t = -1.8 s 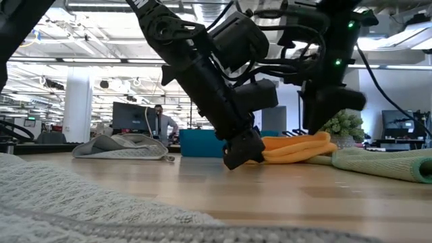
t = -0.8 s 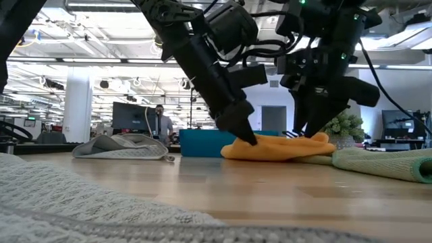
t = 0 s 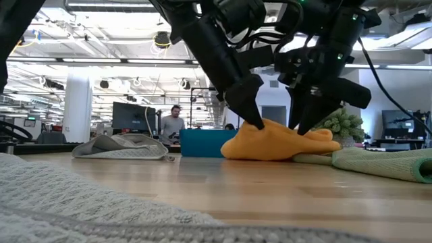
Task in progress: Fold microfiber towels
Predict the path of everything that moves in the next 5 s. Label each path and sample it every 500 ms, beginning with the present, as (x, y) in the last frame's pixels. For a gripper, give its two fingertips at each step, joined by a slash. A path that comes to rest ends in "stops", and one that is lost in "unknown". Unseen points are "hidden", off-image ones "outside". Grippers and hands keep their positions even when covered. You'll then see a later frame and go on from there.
orange microfiber towel: (276, 142) (276, 142) (275, 140) (274, 136) (269, 131) (263, 126) (256, 121) (249, 116) (242, 111) (238, 109) (234, 119)
robot's left gripper: (263, 127)/(263, 127) (264, 125)/(264, 125) (265, 119)/(265, 119) (267, 108)/(267, 108) (266, 87)/(266, 87) (253, 73)/(253, 73) (228, 87)/(228, 87) (213, 94)/(213, 94) (209, 91)/(209, 91) (204, 93)/(204, 93) (201, 96)/(201, 96)
robot's right gripper: (300, 134)/(290, 128) (299, 135)/(289, 129) (299, 136)/(290, 130) (301, 136)/(291, 130) (310, 140)/(302, 136) (308, 139)/(306, 137) (301, 125)/(300, 125) (276, 105)/(276, 105) (273, 105)/(273, 105) (276, 99)/(275, 99) (272, 116)/(271, 116)

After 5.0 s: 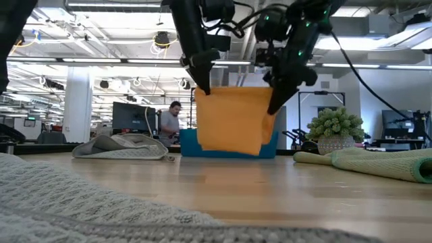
orange microfiber towel: (234, 119) (230, 124) (231, 122) (231, 124) (230, 127) (232, 130) hidden hidden hidden hidden hidden
robot's left gripper: (201, 96)/(201, 96) (199, 106)/(199, 106) (199, 113)/(199, 113) (200, 122)/(200, 122) (200, 129)/(200, 129) (201, 134)/(201, 134) (195, 134)/(198, 138) (199, 120)/(203, 125) (203, 93)/(208, 97) (168, 70)/(174, 72) (124, 122)/(126, 126)
robot's right gripper: (272, 116)/(271, 116) (265, 119)/(265, 119) (259, 116)/(259, 116) (257, 128)/(257, 127) (256, 133)/(256, 132) (256, 133)/(256, 132) (255, 133)/(256, 130) (258, 134)/(261, 127) (267, 103)/(270, 98) (277, 57)/(276, 55) (281, 46)/(277, 45)

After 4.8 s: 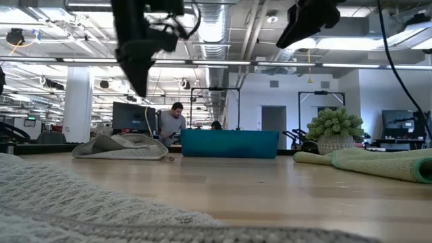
grey waffle-weave towel: (121, 148) (121, 148) (121, 148) (121, 148) (121, 148) (121, 147) (133, 139) (136, 134) stops
robot's left gripper: (139, 100)/(142, 101) (122, 127)/(123, 132) (112, 137)/(114, 144) (107, 139)/(107, 146) (107, 140)/(107, 147) (107, 141)/(107, 142) (122, 116)/(122, 116) (118, 97)/(118, 97) stops
robot's right gripper: (281, 47)/(277, 46) (280, 46)/(277, 46) (279, 45)/(277, 45) (278, 44)/(275, 44) (278, 44)/(275, 44) (278, 44)/(275, 44) (271, 51)/(265, 52) (232, 94)/(224, 88) (221, 142)/(214, 133) (211, 158)/(207, 151) (214, 167)/(212, 163)

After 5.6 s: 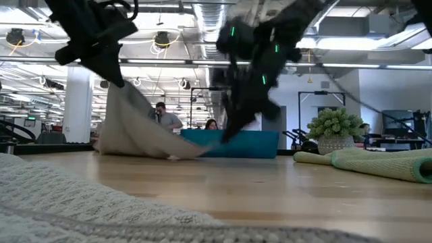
grey waffle-weave towel: (140, 130) (163, 98) (174, 77) (176, 75) (190, 76) (202, 84) (202, 104) (191, 133) (179, 155) (175, 157) (175, 159)
robot's left gripper: (122, 87)/(122, 87) (143, 42)/(143, 42) outside outside (166, 9)/(166, 9) (166, 14)/(166, 14) (140, 55)/(140, 55) (90, 138)/(90, 138) (59, 163)/(58, 164) (62, 144)/(55, 147) (121, 118)/(115, 120)
robot's right gripper: (220, 142)/(220, 142) (241, 57)/(241, 57) (264, 16)/(264, 16) (263, 3)/(263, 3) outside (296, 10)/(296, 10) (306, 45)/(306, 45) (332, 88)/(332, 88) (338, 135)/(338, 135) (333, 135)/(333, 135) (332, 134)/(332, 134)

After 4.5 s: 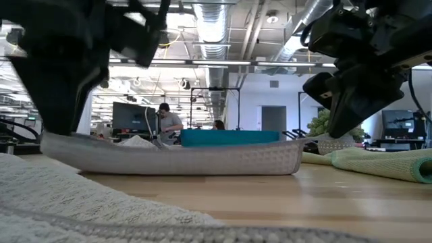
grey waffle-weave towel: (175, 157) (175, 159) (176, 160) (177, 160) (177, 148) (190, 108) (204, 78) (212, 70) (218, 81) (208, 88) (193, 103)
robot's left gripper: (66, 138)/(59, 141) (124, 121)/(117, 123) (125, 152)/(114, 158) (128, 158)/(117, 164) (135, 128)/(135, 128) (142, 20)/(142, 20) outside outside (154, 2)/(154, 2) outside (52, 32)/(52, 32)
robot's right gripper: (333, 135)/(332, 135) (332, 134)/(332, 134) (333, 135)/(332, 135) (333, 135)/(332, 135) (332, 133)/(331, 133) (306, 57)/(305, 57) (296, 3)/(296, 3) outside (309, 3)/(309, 3) outside (411, 20)/(411, 20)

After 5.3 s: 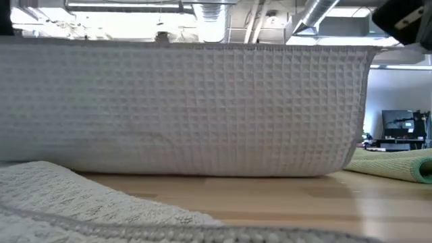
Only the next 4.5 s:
grey waffle-weave towel: (186, 111) (173, 137) (181, 146) (180, 143) (180, 147) (175, 157) (177, 159) (179, 159) (183, 159) (188, 159)
robot's left gripper: outside (51, 83)/(51, 83) (99, 99)/(99, 99) (106, 115)/(106, 115) (117, 118)/(118, 118) (120, 118)/(125, 125) (88, 104)/(85, 109) (66, 144)/(53, 151) (66, 161)/(55, 169) (93, 142)/(93, 142)
robot's right gripper: (431, 44)/(431, 44) (335, 93)/(335, 93) (303, 109)/(303, 109) (297, 113)/(297, 113) (295, 115)/(295, 115) (292, 117)/(293, 115) (295, 111)/(293, 111) (296, 102)/(292, 103) (295, 102)/(291, 103) (300, 100)/(296, 101)

